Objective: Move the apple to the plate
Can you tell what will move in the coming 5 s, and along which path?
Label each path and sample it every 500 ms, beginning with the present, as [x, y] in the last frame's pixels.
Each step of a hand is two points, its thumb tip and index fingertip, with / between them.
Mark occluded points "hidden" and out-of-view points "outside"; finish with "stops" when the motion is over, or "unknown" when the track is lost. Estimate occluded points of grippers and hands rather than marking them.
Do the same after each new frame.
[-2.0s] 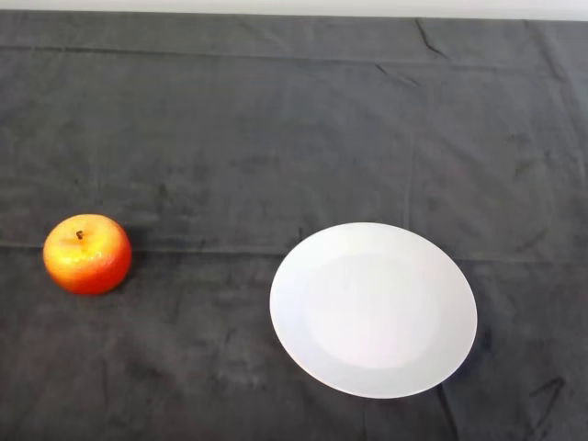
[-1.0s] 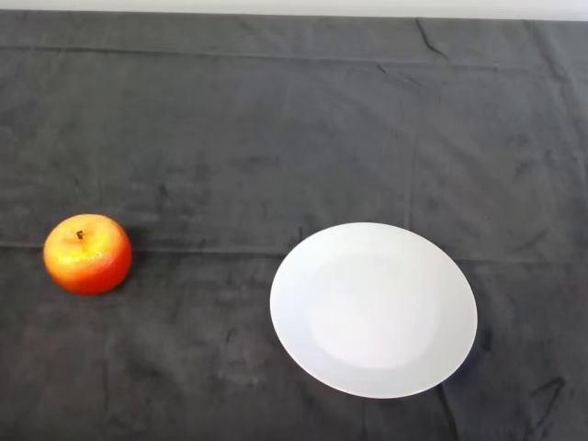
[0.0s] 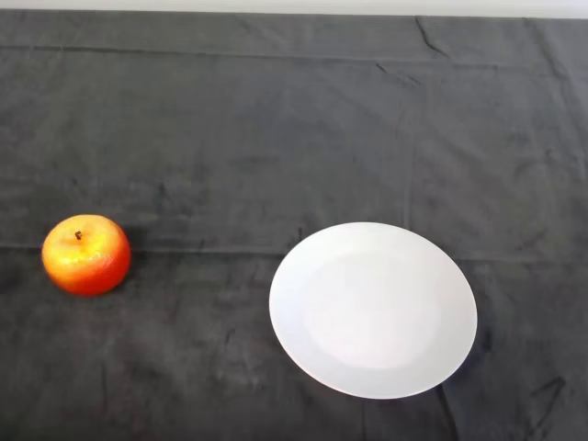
red and yellow apple: [87, 255] [87, 255] [87, 255] [87, 255] [95, 260] [97, 252] [145, 212] [224, 176] [309, 211] [344, 251] [346, 283]
black robot hand: outside [7, 307]/[0, 170] [75, 332]/[3, 172] [97, 345]/[50, 183] [128, 320]/[114, 194] [130, 290]/[129, 206] [175, 256]/[178, 168] [249, 230]/[263, 129] [325, 268]/[356, 168] [354, 309]/[395, 213] [353, 340]/[401, 250]

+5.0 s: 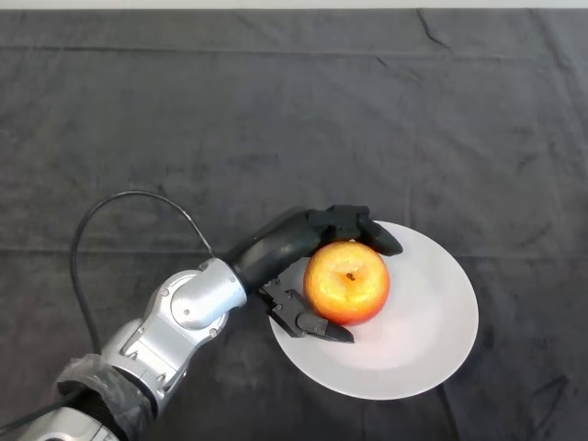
black robot hand: [353, 340]/[401, 250] [346, 362]/[391, 201] [344, 363]/[385, 193] [289, 331]/[319, 144] [234, 306]/[237, 113] [180, 294]/[143, 106] [88, 262]/[5, 75] [17, 260]/[0, 87] outside outside outside

